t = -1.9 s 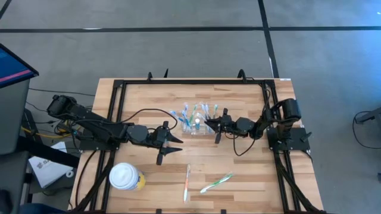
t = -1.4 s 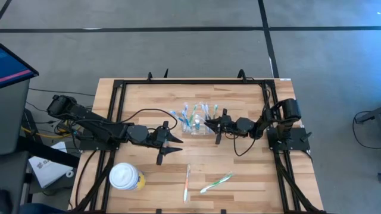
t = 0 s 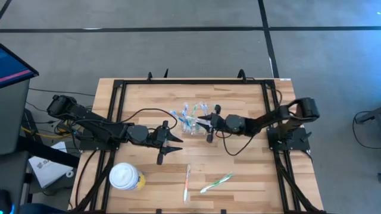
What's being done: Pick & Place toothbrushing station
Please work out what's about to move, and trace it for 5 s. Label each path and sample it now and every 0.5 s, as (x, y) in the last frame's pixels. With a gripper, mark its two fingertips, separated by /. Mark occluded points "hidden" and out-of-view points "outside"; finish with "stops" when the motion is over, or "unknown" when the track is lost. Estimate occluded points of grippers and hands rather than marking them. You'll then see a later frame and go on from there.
white toothbrush: (198, 121) (198, 121) (198, 121) (198, 121) (198, 121) (197, 121) (200, 120) (212, 120) (215, 121) stops
robot's right gripper: (196, 123)/(198, 118) (193, 121)/(195, 117) (193, 121)/(195, 116) (193, 120)/(195, 116) (194, 119)/(194, 119) (194, 119)/(194, 118) (195, 119)/(195, 119) (207, 116)/(207, 116) (207, 117)/(207, 117) stops

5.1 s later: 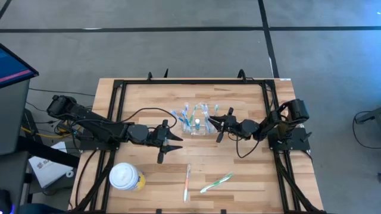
robot's left gripper: (183, 141)/(183, 147) (183, 140)/(183, 146) (183, 140)/(183, 146) (177, 135)/(178, 141) (169, 130)/(170, 135) (166, 133)/(167, 138) stops

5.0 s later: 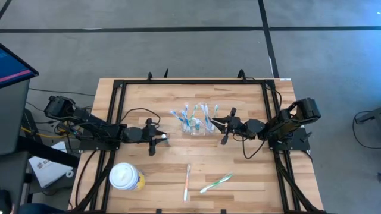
teal toothpaste tube with white cap: (166, 140) (170, 141) (175, 139) (185, 136) (191, 128) (194, 124) stops
robot's left gripper: (166, 135)/(167, 138) (170, 136)/(170, 139) (175, 133)/(175, 137) (186, 132)/(186, 136) (192, 122)/(193, 126) (195, 119)/(197, 122) (197, 120)/(198, 124) (197, 122)/(199, 126) (196, 122)/(198, 126) (196, 122)/(198, 126) (196, 126)/(198, 130)

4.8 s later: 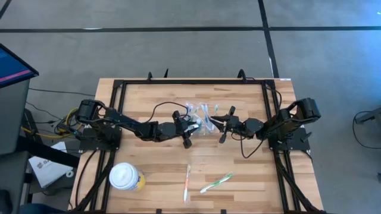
white toothbrush: (219, 122) (219, 122) (218, 126) (212, 128) (204, 122) stops
robot's left gripper: (196, 123)/(198, 127) (196, 133)/(197, 138) (193, 161)/(192, 166) (189, 171)/(187, 176) stops
robot's right gripper: (209, 119)/(210, 117) (209, 120)/(210, 118) (209, 124)/(210, 122) (206, 130)/(206, 128) (206, 142)/(207, 140) (211, 165)/(210, 163) (214, 178)/(214, 176) (214, 187)/(213, 184) (212, 189)/(211, 187) (212, 192)/(209, 186) (211, 194)/(208, 187)

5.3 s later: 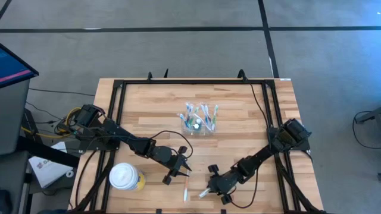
green and white toothbrush: (215, 186) (215, 183) (216, 172) (220, 154) (224, 138) (227, 126) (226, 128) (225, 127) (218, 128) stops
robot's left gripper: (191, 171)/(189, 176) (191, 171)/(189, 176) (191, 171)/(189, 176) (192, 171)/(189, 176) (193, 169)/(191, 174) (198, 155)/(198, 161) (204, 135)/(204, 140) (205, 129)/(205, 135) (206, 130)/(206, 135) (206, 125)/(206, 130) (207, 127)/(207, 132)
robot's right gripper: (210, 192)/(208, 188) (209, 188)/(208, 187) (210, 178)/(209, 178) (213, 155)/(213, 155) (217, 130)/(217, 130) (220, 123)/(220, 123) (216, 127)/(216, 126) (214, 125)/(214, 124) (207, 127)/(206, 127) (207, 127)/(207, 127) (204, 129)/(204, 128)

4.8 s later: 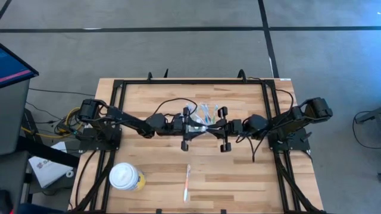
green and white toothbrush: (217, 128) (214, 129) (212, 130) (206, 128) (197, 125) (193, 122) (191, 120) (190, 121) (190, 122) (189, 121) (188, 121)
robot's left gripper: (206, 126)/(206, 131) (213, 129)/(213, 134) (213, 131)/(213, 133) (211, 131)/(211, 131) (197, 123)/(197, 124) (192, 122)/(193, 123) (190, 120)/(190, 121) (189, 120)/(190, 121) (190, 122)/(191, 123) stops
robot's right gripper: (206, 128)/(206, 128) (204, 129)/(204, 129) (203, 130)/(203, 129) (202, 129)/(202, 127) (201, 124)/(201, 121) stops

